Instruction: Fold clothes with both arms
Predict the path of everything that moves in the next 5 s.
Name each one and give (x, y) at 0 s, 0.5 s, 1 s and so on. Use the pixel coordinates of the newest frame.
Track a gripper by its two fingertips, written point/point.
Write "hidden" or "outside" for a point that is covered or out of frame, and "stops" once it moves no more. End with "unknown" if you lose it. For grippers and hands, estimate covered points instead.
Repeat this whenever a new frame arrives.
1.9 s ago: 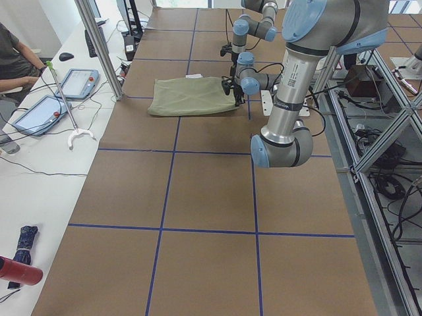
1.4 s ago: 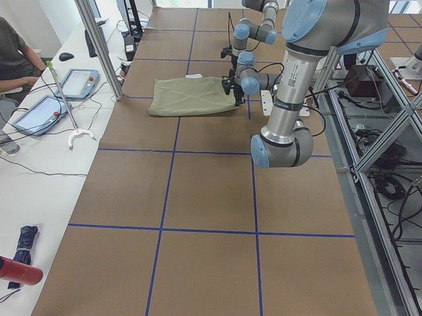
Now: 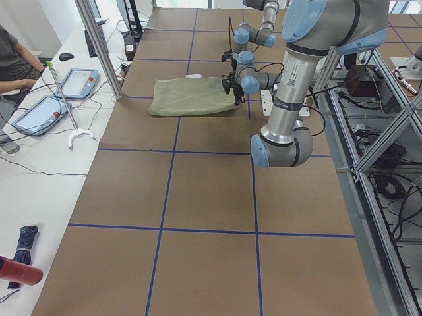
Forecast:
olive green garment: (193, 96) (193, 96) (194, 96) (195, 96) (199, 96) (206, 97) (210, 98) (204, 99) (201, 99) (198, 98) (196, 98)
robot's left gripper: (237, 105)/(237, 105) (237, 105)/(237, 105) (237, 106)/(237, 105) (237, 105)/(237, 105) (246, 101)/(246, 100) (257, 95)/(257, 95) (251, 93)/(250, 92) (226, 94)/(226, 93) (208, 97)/(208, 97) (186, 102)/(186, 101) (159, 113)/(160, 104)
robot's right gripper: (232, 86)/(238, 79) (233, 86)/(237, 80) (235, 85)/(235, 84) (235, 84)/(235, 84) (238, 78)/(239, 78) (249, 71)/(250, 70) (241, 71)/(242, 70) (220, 70)/(220, 70) (201, 75)/(201, 75) (188, 78)/(189, 78) (172, 76)/(179, 72)

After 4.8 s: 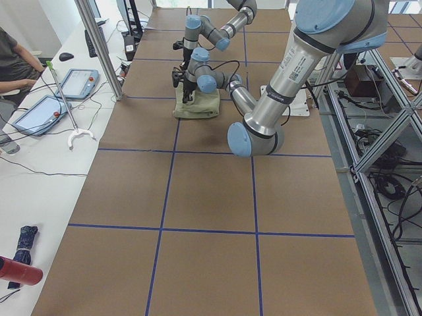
robot's left gripper: (166, 110)/(166, 104) (155, 119)/(158, 106) (152, 140)/(159, 126) (133, 188)/(147, 174) (138, 234)/(155, 216) (160, 244)/(172, 222) (171, 227)/(179, 205) (173, 228)/(181, 205) stops
robot's right gripper: (177, 78)/(182, 76) (168, 67)/(176, 62) (173, 39)/(177, 34) (185, 17)/(186, 13) (198, 12)/(198, 7) (208, 10)/(208, 5) (213, 7)/(213, 3) stops

